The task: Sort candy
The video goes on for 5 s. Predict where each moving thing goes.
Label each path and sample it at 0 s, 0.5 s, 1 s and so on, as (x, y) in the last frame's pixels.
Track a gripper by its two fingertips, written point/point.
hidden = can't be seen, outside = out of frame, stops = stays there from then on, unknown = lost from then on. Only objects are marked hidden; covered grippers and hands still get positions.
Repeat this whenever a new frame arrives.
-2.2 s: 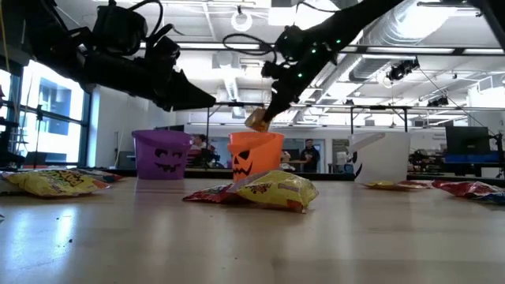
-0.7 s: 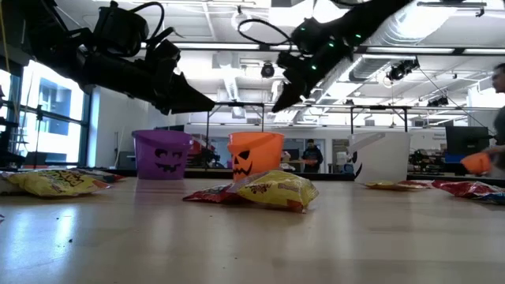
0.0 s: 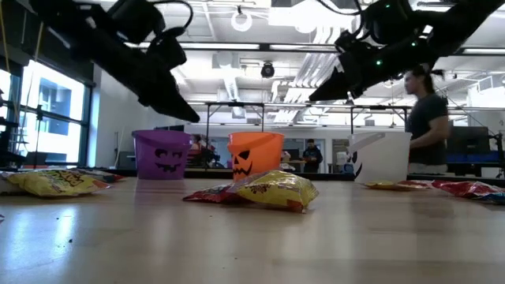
yellow Sour Patch packet: (55, 183) (55, 183) (55, 183) (55, 183) (55, 183) (55, 183) (82, 180) (146, 155) (244, 108) (252, 106) (258, 127)
robot's left gripper: (198, 121)/(197, 120) (162, 119)/(162, 119) (100, 132)/(100, 132) (75, 135)/(67, 130) (60, 141)/(45, 134) (57, 160)/(44, 158) (40, 180)/(37, 181) (159, 160)/(159, 160) (237, 108)/(237, 108) (248, 113)/(248, 113) (249, 127)/(249, 127)
robot's right gripper: (310, 98)/(310, 98) (312, 99)/(312, 99) (313, 100)/(313, 100) (314, 102)/(314, 102) (314, 102)/(314, 102) (314, 103)/(314, 103) (314, 104)/(314, 104) (315, 104)/(315, 104) (314, 103)/(314, 103) (305, 79)/(305, 79) (307, 86)/(307, 86)

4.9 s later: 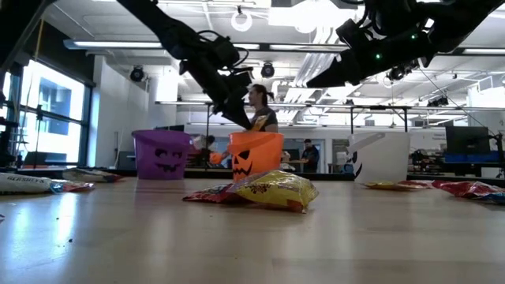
red candy packet: (466, 189) (466, 189) (466, 189) (466, 189) (466, 189) (466, 189) (466, 189) (467, 188) (454, 178) (390, 139) (356, 113)
robot's left gripper: (248, 128)/(248, 128) (245, 130)/(245, 130) (244, 131)/(244, 131) (245, 130)/(245, 130) (246, 129)/(247, 129) (245, 99)/(246, 99) (231, 94)/(231, 94) (227, 103)/(227, 103) (228, 102)/(228, 102) (222, 104)/(222, 104) (224, 100)/(224, 100)
robot's right gripper: (307, 86)/(307, 86) (307, 87)/(307, 87) (307, 86)/(307, 86) (307, 86)/(307, 86) (307, 86)/(307, 86) (313, 97)/(313, 97) (389, 124)/(388, 125) (456, 167)/(450, 170) (448, 194)/(445, 194) (374, 146)/(373, 147) (339, 113)/(339, 113)

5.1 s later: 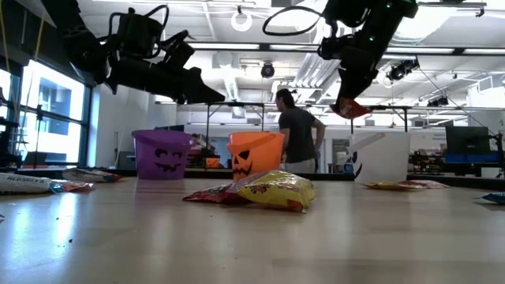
red candy packet: (350, 109) (363, 110) (388, 116) (404, 118) (406, 118) (404, 118) (386, 116) (344, 106) (269, 89) (237, 70) (234, 68)
robot's left gripper: (224, 99)/(224, 99) (224, 99)/(224, 99) (224, 99)/(224, 99) (224, 99)/(224, 99) (224, 99)/(224, 99) (224, 99)/(224, 99) (225, 101)/(225, 101) (221, 101)/(224, 101) (227, 94)/(231, 94) (231, 75)/(238, 74) (233, 69)/(239, 68)
robot's right gripper: (339, 111)/(339, 111) (354, 114)/(355, 114) (379, 121)/(379, 121) (395, 123)/(395, 123) (398, 124)/(399, 124) (396, 124)/(397, 124) (379, 122)/(380, 122) (338, 108)/(339, 109) (254, 78)/(254, 79) (232, 60)/(233, 61) (229, 55)/(230, 56)

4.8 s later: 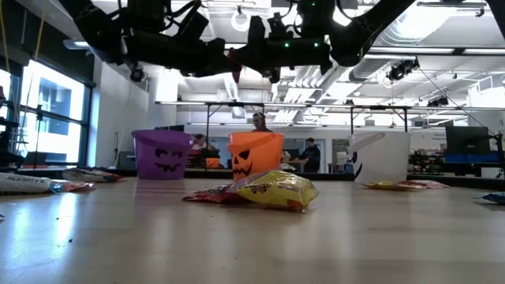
red candy packet: (235, 66) (233, 69) (227, 77) (223, 88) (201, 90) (194, 89) (186, 92) (174, 105) (167, 127) (166, 131) hidden
robot's left gripper: (233, 69)/(241, 68) (234, 73)/(235, 73) (228, 82)/(229, 82) (223, 94)/(223, 94) (200, 95)/(201, 95) (193, 92)/(193, 92) (190, 94)/(190, 94) (172, 105)/(172, 105) (166, 129)/(166, 129) (163, 130)/(167, 131) (172, 128)/(174, 129)
robot's right gripper: (230, 55)/(230, 56) (229, 63)/(232, 67) (243, 68)/(246, 72) (256, 82)/(258, 85) (272, 111)/(273, 111) (278, 113)/(278, 113) (279, 110)/(279, 110) (278, 109)/(278, 109) (280, 111)/(280, 111) (280, 111)/(280, 111) (286, 111)/(286, 111)

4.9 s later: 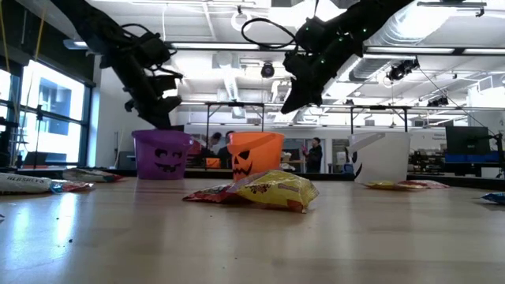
white candy bar: hidden hidden hidden hidden hidden (337, 110) (371, 125) hidden hidden hidden hidden
robot's left gripper: (167, 130)/(170, 131) (199, 117)/(199, 117) (216, 105)/(216, 105) (217, 105)/(217, 105) (216, 100)/(216, 100) (222, 88)/(222, 88) (220, 97)/(220, 97) (220, 114)/(220, 114) (227, 115)/(227, 115) stops
robot's right gripper: (283, 112)/(283, 112) (296, 124)/(296, 124) (282, 122)/(284, 130) (269, 177)/(277, 184) (269, 157)/(269, 158) (344, 108)/(344, 108) (373, 136)/(374, 136) (371, 141)/(376, 141) (341, 123)/(344, 124) (314, 149)/(312, 142) (289, 178)/(285, 168)

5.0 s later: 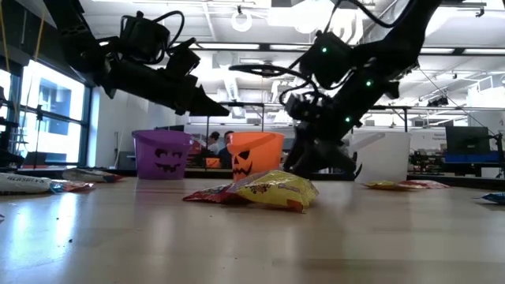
yellow Sour Patch packet: hidden hidden (261, 137) (255, 116) (257, 131) hidden hidden hidden hidden hidden hidden
robot's left gripper: (228, 114)/(228, 114) (228, 115)/(228, 115) (228, 117)/(228, 117) (228, 116)/(228, 116) (227, 121)/(227, 121) (228, 127)/(228, 127) (223, 128)/(223, 128) (224, 129)/(224, 129) (218, 118)/(218, 118) (211, 104)/(211, 104) (204, 100)/(204, 100)
robot's right gripper: (289, 178)/(285, 168) (277, 176)/(277, 174) (265, 121)/(265, 121) (259, 107)/(259, 107) (259, 121)/(260, 120) (257, 118)/(260, 121) (252, 149)/(263, 150) (253, 178)/(259, 178) (259, 154)/(260, 155) (357, 105)/(357, 105) (384, 139)/(385, 138)

